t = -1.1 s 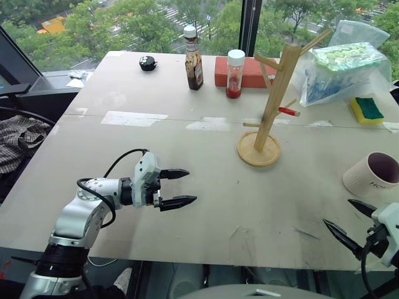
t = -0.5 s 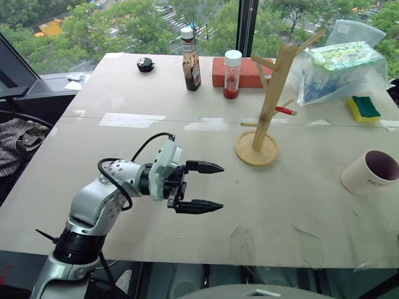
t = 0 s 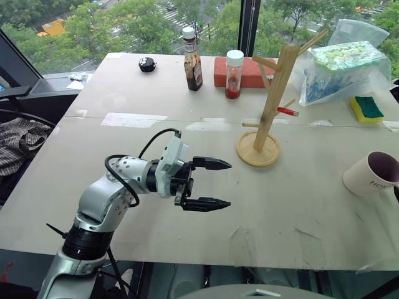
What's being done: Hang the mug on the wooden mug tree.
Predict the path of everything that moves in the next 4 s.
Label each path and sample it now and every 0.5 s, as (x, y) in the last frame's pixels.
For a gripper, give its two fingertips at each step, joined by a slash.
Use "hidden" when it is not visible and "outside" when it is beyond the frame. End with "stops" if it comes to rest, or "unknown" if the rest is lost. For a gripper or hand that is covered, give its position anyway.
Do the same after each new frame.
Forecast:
pale pink mug with purple interior: (372, 173) (371, 172) (365, 169) (357, 161) (339, 148) (299, 136) (286, 130) (284, 131) (282, 133)
wooden mug tree: (271, 107) (271, 107) (271, 107) (271, 107) (271, 107) (272, 107) (279, 108) (277, 108) (276, 107)
left gripper: (232, 166)/(231, 204) (230, 163)/(231, 199) (228, 161)/(229, 197) (220, 161)/(223, 195) (211, 162)/(216, 194) (205, 170)/(212, 201) (206, 173)/(215, 203) (196, 172)/(208, 198) (187, 171)/(200, 192)
right gripper: (398, 168)/(394, 186) (394, 167)/(389, 178) (380, 166)/(376, 174) (369, 153)/(366, 162) (348, 133)/(345, 141) (305, 111)/(303, 119) (294, 106)/(291, 121) (321, 141)/(309, 159) (348, 177)/(327, 197)

